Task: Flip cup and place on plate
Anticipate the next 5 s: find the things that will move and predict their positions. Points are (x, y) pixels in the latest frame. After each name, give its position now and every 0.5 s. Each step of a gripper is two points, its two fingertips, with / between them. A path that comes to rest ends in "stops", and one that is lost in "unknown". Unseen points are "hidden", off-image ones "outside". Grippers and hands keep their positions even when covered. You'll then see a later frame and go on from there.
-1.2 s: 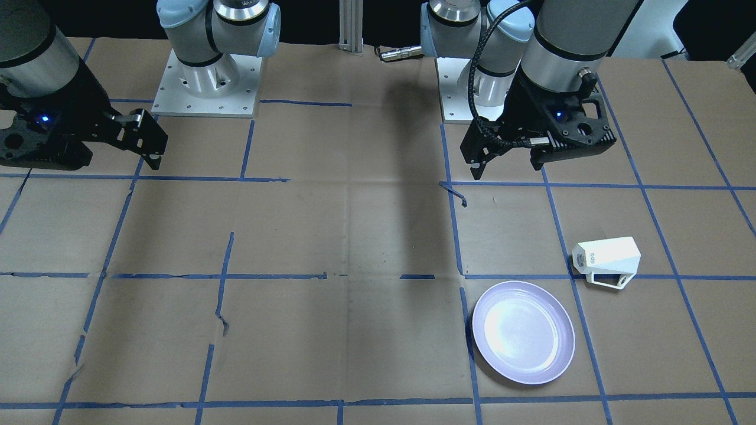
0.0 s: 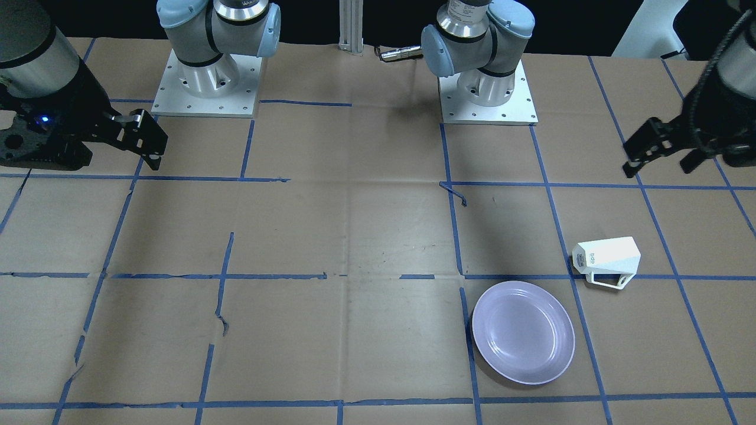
white faceted cup with handle: (607, 259) (607, 259) (607, 259) (607, 259) (607, 259) (607, 259) (607, 259) (611, 258) (618, 256) (625, 254) (628, 237)
robot's left gripper: (677, 170)/(624, 174) outside/(718, 155) (749, 194)/(713, 182) (683, 227)/(671, 210) (638, 242)/(638, 222) (623, 244)/(629, 224) (620, 250)/(630, 229) (619, 251)/(628, 231) (618, 246)/(619, 242) (630, 242)/(630, 241) (660, 204)/(661, 203)

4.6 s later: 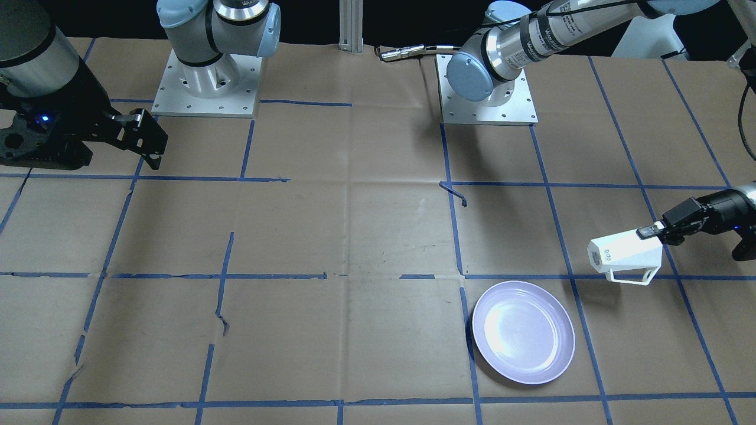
white faceted cup with handle: (626, 254) (629, 233) (632, 211) (629, 197) (594, 218) (572, 250) (555, 286) (538, 322) (537, 328) stops
robot's left gripper: (637, 236)/(638, 235) (662, 196)/(663, 195) (658, 176)/(658, 176) (617, 176)/(616, 176) (574, 196)/(572, 196) (541, 242)/(539, 242) (516, 282)/(515, 282) (519, 307)/(517, 307) (523, 317)/(521, 316) (539, 322)/(504, 316) (564, 311)/(510, 303)

